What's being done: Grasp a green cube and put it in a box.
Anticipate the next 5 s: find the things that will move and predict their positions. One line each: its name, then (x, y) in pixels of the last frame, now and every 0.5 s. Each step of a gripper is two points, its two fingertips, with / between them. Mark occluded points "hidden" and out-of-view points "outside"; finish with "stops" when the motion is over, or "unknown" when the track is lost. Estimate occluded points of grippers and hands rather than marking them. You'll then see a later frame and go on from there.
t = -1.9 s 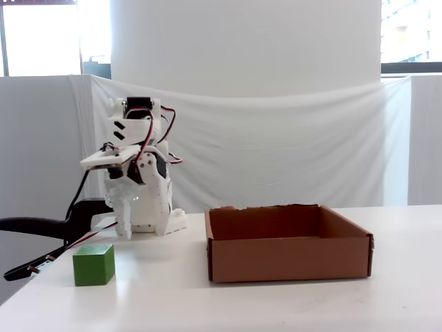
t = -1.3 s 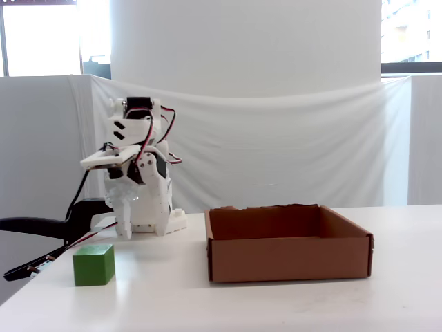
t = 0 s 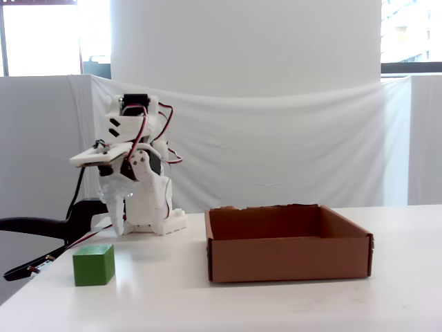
green cube: (94, 265) (94, 265) (94, 265) (94, 265) (94, 265) (93, 266) (141, 245) (190, 224) (239, 203) (242, 230) (238, 239)
gripper: (128, 269)/(144, 268) (99, 235)/(124, 234) (67, 252)/(98, 251) (71, 288)/(102, 287) (79, 302)/(99, 301) (80, 305)/(90, 305) (93, 281)/(103, 280) (160, 229)/(169, 229) (226, 234)/(235, 232) (229, 259)/(238, 258) (212, 255)/(231, 254)

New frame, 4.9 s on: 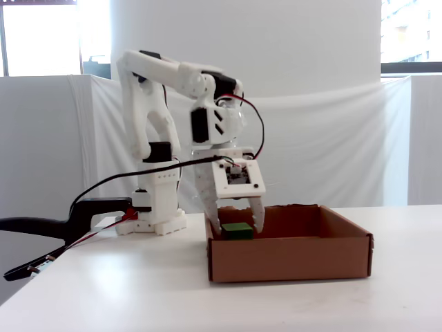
gripper: (218, 261)/(235, 259) (170, 231)/(188, 229) (135, 250)/(147, 249) (130, 263)/(140, 261) (129, 272)/(139, 271) (130, 273)/(140, 272) (131, 272)/(142, 271) stops

